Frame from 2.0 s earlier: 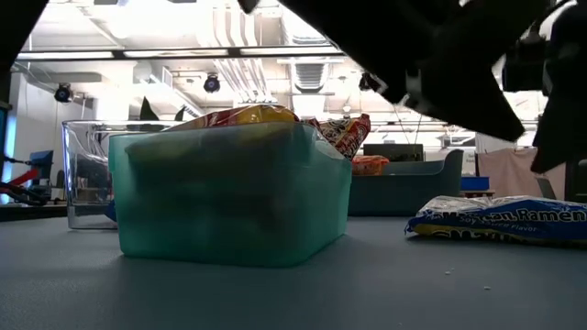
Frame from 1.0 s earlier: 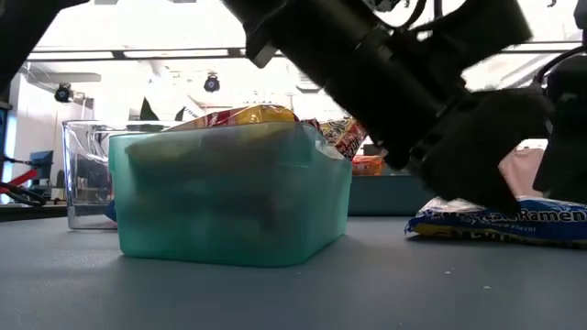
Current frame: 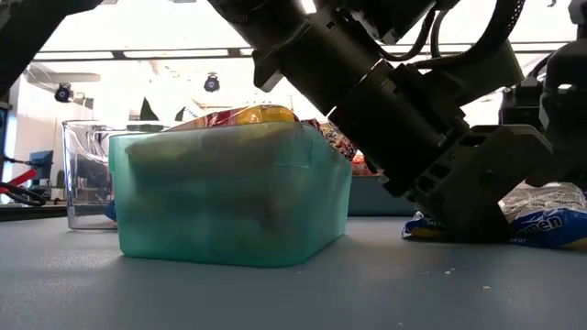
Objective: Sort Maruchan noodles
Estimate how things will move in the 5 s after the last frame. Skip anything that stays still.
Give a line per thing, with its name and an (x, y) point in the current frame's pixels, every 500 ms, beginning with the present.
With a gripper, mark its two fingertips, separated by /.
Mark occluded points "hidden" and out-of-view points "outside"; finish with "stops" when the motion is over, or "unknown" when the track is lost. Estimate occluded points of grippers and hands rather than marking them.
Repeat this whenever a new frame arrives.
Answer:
blue Maruchan ramen packet: (504, 216) (504, 213) (504, 209) (498, 199) (478, 158) (457, 117) (436, 50) (408, 24) (387, 19) (381, 23) (380, 23)
robot's left gripper: (510, 231)/(510, 231) (511, 231)/(511, 231) (511, 229)/(511, 229) (502, 213)/(502, 213) (497, 133)/(497, 133) (404, 71)/(404, 71) outside outside outside outside outside
robot's right gripper: (533, 187)/(532, 223) (532, 181)/(533, 218) (532, 186)/(532, 211) (527, 179)/(525, 203) (522, 178)/(519, 196) (486, 118)/(479, 137) (473, 9)/(457, 34) outside outside stops

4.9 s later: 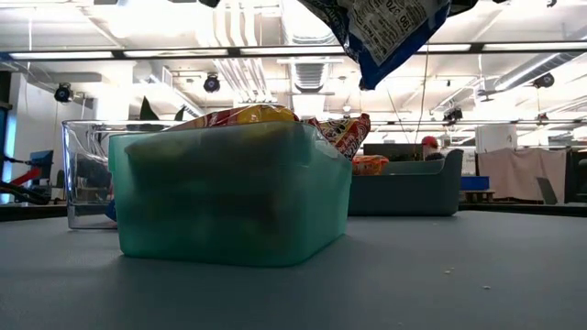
blue Maruchan ramen packet: (381, 23) (380, 24) (374, 27) (312, 28) (249, 29) (165, 53) (158, 78) (152, 103) (142, 129) (135, 137) (134, 138)
robot's left gripper: outside outside outside outside outside (167, 10)/(163, 9) (147, 38)/(140, 40) (153, 58)/(146, 61) (154, 75)/(146, 80) (168, 39)/(159, 41) outside

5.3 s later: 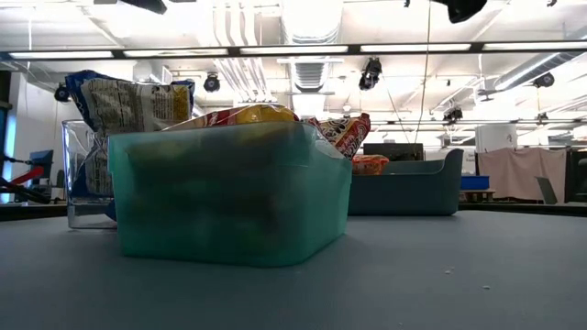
blue Maruchan ramen packet: (134, 138) (134, 138) (134, 138) (134, 138) (134, 138) (134, 138) (133, 139) (142, 139) (158, 147) (161, 166) (161, 179)
robot's left gripper: (166, 10)/(163, 8) (171, 8)/(171, 8) (167, 18)/(167, 18) (157, 1)/(157, 1) (156, 1)/(156, 0) (156, 1)/(156, 1) (156, 1)/(156, 1) (156, 1)/(156, 1) (156, 1)/(156, 1) (156, 1)/(156, 1) (155, 15)/(155, 14)
robot's right gripper: outside (314, 2)/(312, 21) (203, 22)/(211, 36) (174, 47)/(184, 56) (166, 53)/(177, 66) (156, 57)/(173, 74) (156, 95)/(170, 103) (161, 97)/(167, 101) (188, 104)/(195, 111) (195, 105)/(211, 120) (255, 66)/(265, 82)

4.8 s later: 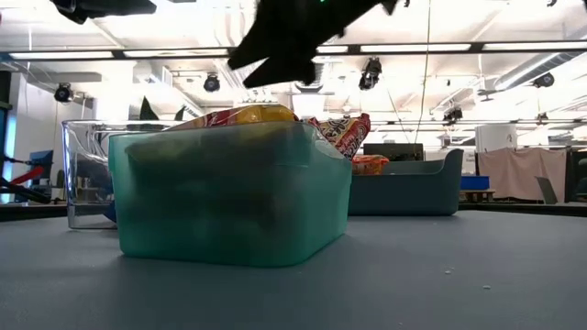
robot's left gripper: (156, 6)/(156, 6) (155, 24)/(155, 24) (169, 47)/(169, 47) (193, 26)/(193, 26) (159, 48)/(159, 48) (138, 50)/(138, 50) (134, 59)/(134, 59) (132, 68)/(132, 68) (133, 70)/(133, 70) (141, 79)/(141, 79) (141, 80)/(141, 80)
robot's right gripper: (230, 70)/(244, 86) (307, 58)/(309, 73) (361, 57)/(357, 69) (376, 54)/(370, 65) (395, 52)/(388, 64) (419, 44)/(410, 57) (439, 41)/(429, 55) (451, 46)/(441, 59) (463, 54)/(451, 66) (468, 67)/(453, 78) (465, 79)/(452, 96)

